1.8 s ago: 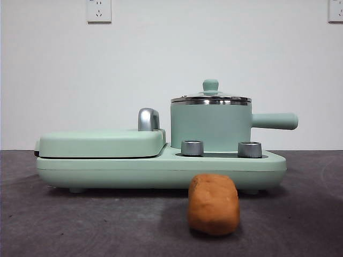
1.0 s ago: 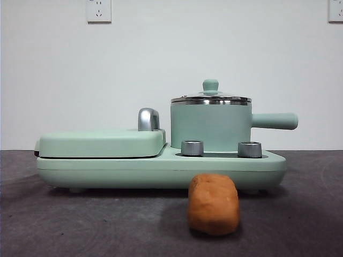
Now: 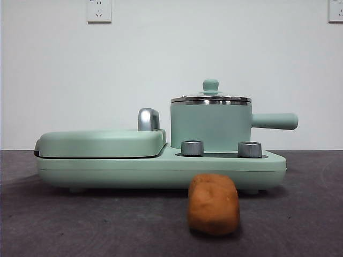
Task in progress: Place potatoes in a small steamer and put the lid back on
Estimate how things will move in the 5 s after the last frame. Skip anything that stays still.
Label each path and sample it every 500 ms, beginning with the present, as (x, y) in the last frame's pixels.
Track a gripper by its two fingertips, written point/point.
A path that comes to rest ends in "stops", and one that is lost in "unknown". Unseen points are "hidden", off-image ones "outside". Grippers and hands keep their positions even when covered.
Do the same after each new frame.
left gripper: outside outside outside (70, 11)/(85, 0) (102, 32)/(127, 0) (147, 52)/(179, 22) (180, 65)/(214, 48) (198, 75)/(231, 62) (200, 81)/(230, 70) (202, 88)/(228, 80) (203, 90)/(221, 86)

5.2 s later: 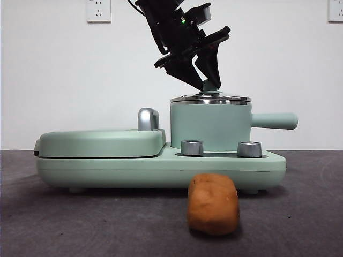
orange-brown potato: (213, 204) (213, 204) (213, 204) (213, 204) (213, 204) (213, 204) (214, 203) (210, 120) (211, 63) (209, 98) (216, 108)
glass lid with green knob: (211, 94) (211, 94) (198, 69) (148, 42) (114, 44) (108, 45) (108, 45) (108, 45) (109, 44) stops
left gripper: (203, 90)/(219, 88) (204, 90)/(218, 88) (191, 62)/(206, 59) (140, 32)/(156, 30) (107, 34)/(123, 33) (101, 35)/(117, 35) (100, 35)/(116, 35) (100, 35)/(116, 35) (102, 34)/(118, 35) stops
right gripper: outside outside outside (221, 22)/(279, 63) (184, 122)/(254, 139) (175, 184)/(247, 190) (191, 204)/(232, 196) (190, 120)/(230, 112) (197, 59)/(227, 62) (195, 96)/(220, 96) (205, 105)/(226, 105)

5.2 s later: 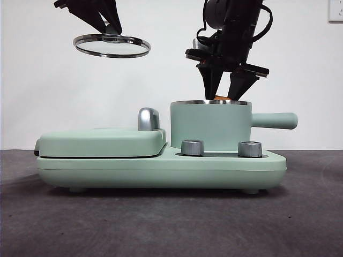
glass lid with green knob: (112, 43) (117, 44) (133, 42) (170, 41) (202, 57) (213, 81) (215, 92) (211, 93) stops
left gripper: (105, 33)/(121, 34) (110, 33)/(126, 33) (125, 29)/(142, 29) (160, 27)/(178, 27) (192, 47)/(210, 45) (206, 75)/(221, 72) (207, 87)/(222, 85) (203, 88)/(218, 86) (201, 89)/(219, 87) (197, 81)/(218, 77) (158, 4)/(185, 0)
right gripper: (210, 105)/(229, 105) (202, 80)/(228, 86) (196, 59)/(227, 69) outside outside outside outside outside outside outside outside

